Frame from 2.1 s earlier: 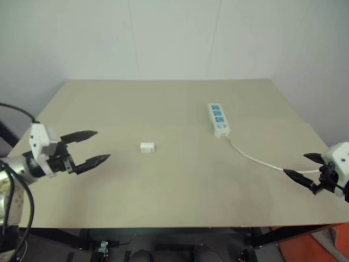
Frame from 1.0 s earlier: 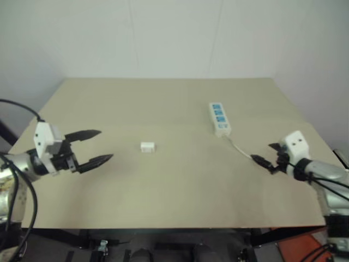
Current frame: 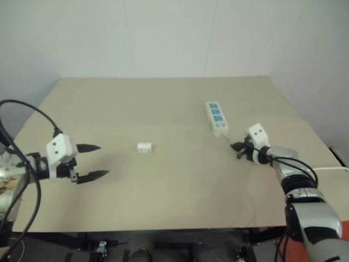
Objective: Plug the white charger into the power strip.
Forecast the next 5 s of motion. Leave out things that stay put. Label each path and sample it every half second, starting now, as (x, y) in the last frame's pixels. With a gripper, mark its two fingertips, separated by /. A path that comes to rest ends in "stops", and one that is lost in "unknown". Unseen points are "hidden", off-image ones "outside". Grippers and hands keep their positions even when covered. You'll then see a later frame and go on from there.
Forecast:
white power strip with blue sockets: (217, 118) (211, 134) (213, 140) (214, 140) (214, 139) (210, 138) (206, 137) stops
left gripper: (101, 148)/(110, 171) (105, 149)/(112, 172) (107, 146)/(113, 169) (107, 147)/(113, 170) (108, 147)/(114, 170) (110, 147)/(116, 170) (118, 141)/(123, 164) (147, 120)/(148, 141) (156, 134)/(154, 152) (151, 139)/(150, 156) (148, 139)/(148, 156)
right gripper: (230, 145)/(234, 143) (223, 165)/(228, 161) (218, 167)/(231, 157) (208, 151)/(228, 145) (206, 151)/(225, 147) (204, 150)/(222, 147) (202, 149)/(220, 146) stops

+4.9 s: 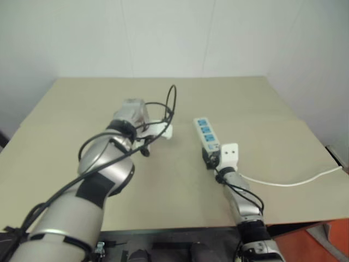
white charger: (142, 147) (143, 146) (144, 145) (153, 127) (160, 116) (155, 147) (159, 160) (162, 166) (162, 166) stops
white power strip with blue sockets: (207, 136) (207, 136) (207, 136) (195, 140) (171, 153) (153, 171) (150, 175) stops
left gripper: (148, 139)/(148, 156) (149, 141)/(149, 154) (150, 142)/(150, 151) (160, 123)/(161, 130) (166, 107)/(168, 115) (160, 138)/(161, 146) (165, 152)/(165, 159) (168, 157)/(168, 164) (168, 158)/(168, 165) stops
right gripper: (202, 147)/(221, 145) (203, 148)/(221, 145) (202, 148)/(220, 146) (196, 152)/(211, 145) (182, 165)/(191, 149) (169, 181)/(174, 162) (167, 185)/(172, 165) stops

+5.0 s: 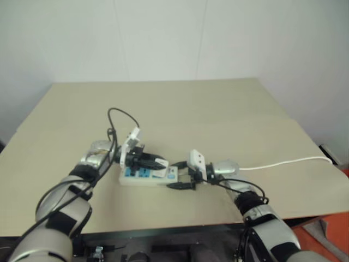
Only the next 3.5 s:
white power strip with blue sockets: (148, 176) (149, 176) (149, 175) (150, 175) (150, 176) (149, 176) (158, 174) (158, 174)
left gripper: (166, 160)/(166, 168) (164, 161)/(165, 169) (163, 163)/(164, 171) (161, 164)/(163, 173) (155, 164)/(154, 179) (129, 153)/(129, 168) (112, 154)/(114, 169) (106, 159)/(107, 176)
right gripper: (166, 186)/(170, 165) (166, 186)/(171, 166) (167, 186)/(171, 166) (167, 187)/(172, 166) (166, 188)/(170, 168) (166, 191)/(171, 168) (196, 185)/(197, 164) (240, 195)/(242, 170)

